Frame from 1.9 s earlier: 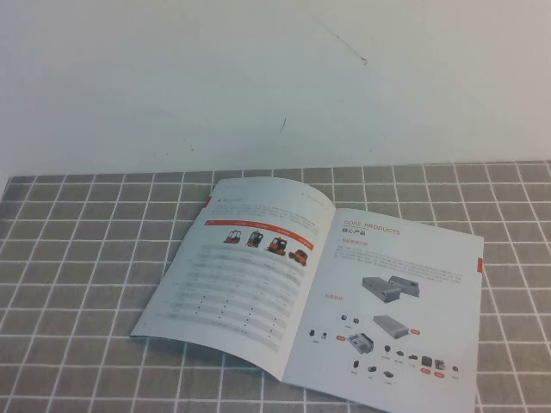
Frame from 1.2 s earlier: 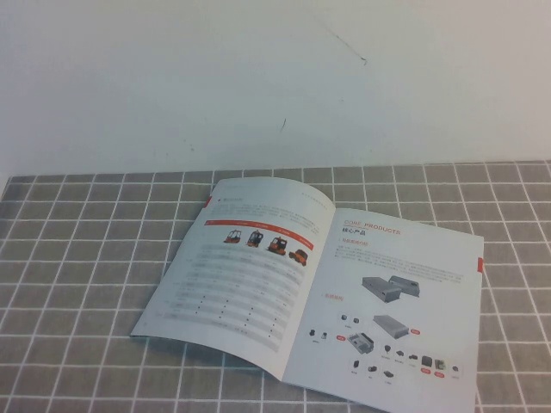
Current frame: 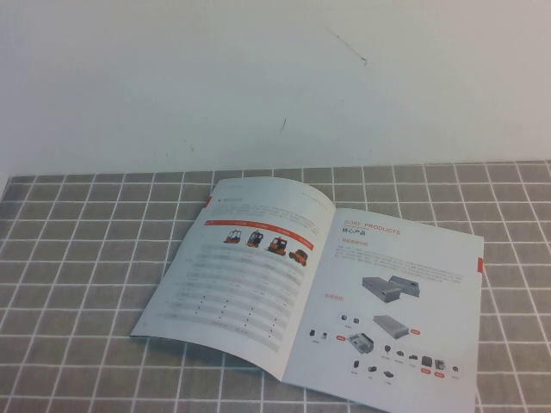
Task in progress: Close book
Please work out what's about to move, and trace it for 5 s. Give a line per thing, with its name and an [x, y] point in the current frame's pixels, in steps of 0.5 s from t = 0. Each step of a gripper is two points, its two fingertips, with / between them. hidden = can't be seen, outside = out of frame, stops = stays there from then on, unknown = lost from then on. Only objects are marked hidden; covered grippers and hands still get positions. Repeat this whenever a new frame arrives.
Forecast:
left gripper: outside outside outside outside outside outside outside outside [33, 294]/[28, 273] [95, 257]/[94, 239] [153, 214]/[155, 200]
right gripper: outside outside outside outside outside outside outside outside outside [481, 313]/[476, 299] [453, 343]/[448, 328]

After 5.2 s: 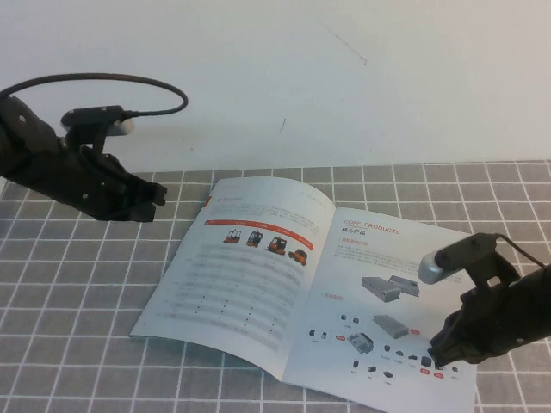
white logistics booklet: [316, 293] [315, 290] [347, 296] [383, 305] [390, 311] stops
left gripper: [164, 202]/[165, 189] [187, 237]/[189, 225] [248, 234]/[251, 222] [297, 216]/[301, 202] [189, 174]/[196, 160] [107, 200]/[107, 188] [71, 270]/[60, 261] [76, 312]/[65, 306] [46, 333]/[35, 326] outside outside
right gripper: [434, 362]/[430, 348] [432, 359]/[428, 345] [435, 360]/[431, 345] [465, 363]/[459, 349] outside outside outside outside outside outside outside

